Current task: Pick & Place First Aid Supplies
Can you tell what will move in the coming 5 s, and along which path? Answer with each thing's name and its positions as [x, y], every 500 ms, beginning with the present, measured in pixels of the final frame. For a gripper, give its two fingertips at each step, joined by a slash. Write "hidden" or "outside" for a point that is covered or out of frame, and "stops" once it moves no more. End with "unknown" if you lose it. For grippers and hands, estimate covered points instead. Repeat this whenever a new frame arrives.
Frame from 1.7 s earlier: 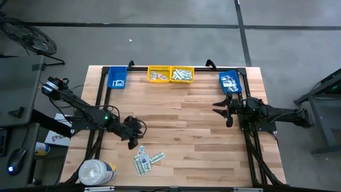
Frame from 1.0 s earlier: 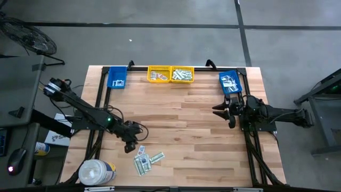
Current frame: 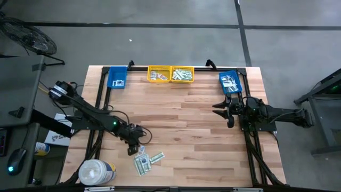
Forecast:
small blue and white wipe packet: [141, 150] [141, 150] [141, 150] [141, 150] hidden hidden hidden [159, 75] stops
robot's left gripper: [139, 143]/[140, 146] [142, 146]/[141, 150] [143, 145]/[142, 148] [143, 145]/[143, 145] [149, 138]/[149, 138] [161, 105]/[161, 105] [158, 75]/[158, 75] [157, 65]/[157, 65] [157, 69]/[157, 69] [156, 71]/[157, 72] [158, 74]/[159, 76]

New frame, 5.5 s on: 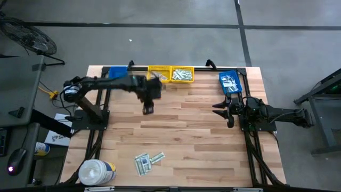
green and white bandage packet: [157, 158] [157, 158] [157, 158] [157, 158] [157, 158] [157, 159] [157, 161] [158, 162] hidden hidden [180, 71]
robot's left gripper: [153, 103]/[153, 105] [151, 131]/[150, 134] [158, 146]/[157, 150] [162, 150]/[158, 155] [166, 152]/[161, 157] [163, 154]/[159, 159] [160, 156]/[158, 159] [166, 155]/[166, 155] [183, 125]/[183, 125] [184, 91]/[184, 91] [181, 68]/[181, 68]

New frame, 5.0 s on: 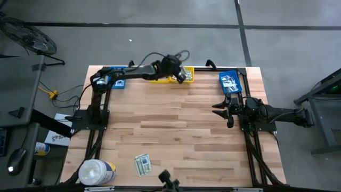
robot's left gripper: [181, 68]/[181, 68] [180, 66]/[180, 66] [179, 67]/[179, 67] [178, 66]/[180, 67] [178, 64]/[180, 65] [168, 78]/[169, 80] [154, 106]/[154, 109] [142, 131]/[142, 134] [142, 143]/[141, 147] [137, 150]/[137, 154] [137, 155]/[138, 158]

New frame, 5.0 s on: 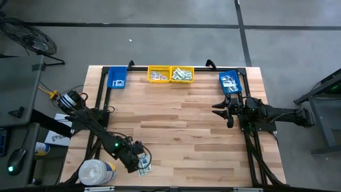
green and white bandage packet: [142, 158] [141, 158] [138, 155] [137, 153] [137, 153] [138, 154] [140, 155] hidden [167, 95] [173, 88] [179, 80]
green and white bandage packet: [147, 164] [145, 163] [143, 159] [142, 157] stops
robot's left gripper: [137, 155]/[138, 158] [137, 156]/[137, 159] [133, 146]/[134, 149] [131, 146]/[132, 149] [131, 146]/[133, 151] [131, 147]/[131, 149] [134, 145]/[134, 145] [150, 132]/[150, 132] [169, 97]/[169, 97] [181, 74]/[181, 74] [180, 71]/[180, 71]

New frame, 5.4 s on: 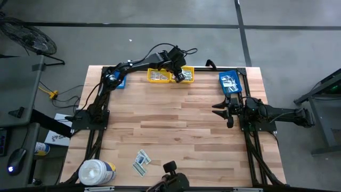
robot's left gripper: [181, 70]/[181, 71] [179, 68]/[180, 70] [171, 71]/[173, 73] [162, 90]/[163, 93] [161, 109]/[162, 113] [146, 127]/[146, 131] [139, 146]/[138, 150] [144, 147]/[143, 151] [146, 152]/[145, 156] [151, 157]/[149, 161] [151, 158]/[149, 162]

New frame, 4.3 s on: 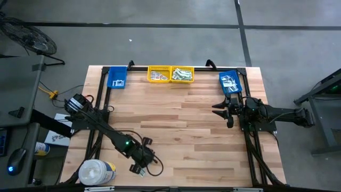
robot's left gripper: [150, 157]/[148, 161] [151, 158]/[149, 161] [150, 159]/[148, 162] [149, 160]/[149, 160] [157, 150]/[157, 150] [170, 128]/[170, 128] [185, 94]/[185, 94] [182, 66]/[182, 66] [188, 66]/[188, 66] [187, 65]/[187, 65] [185, 65]/[187, 65]

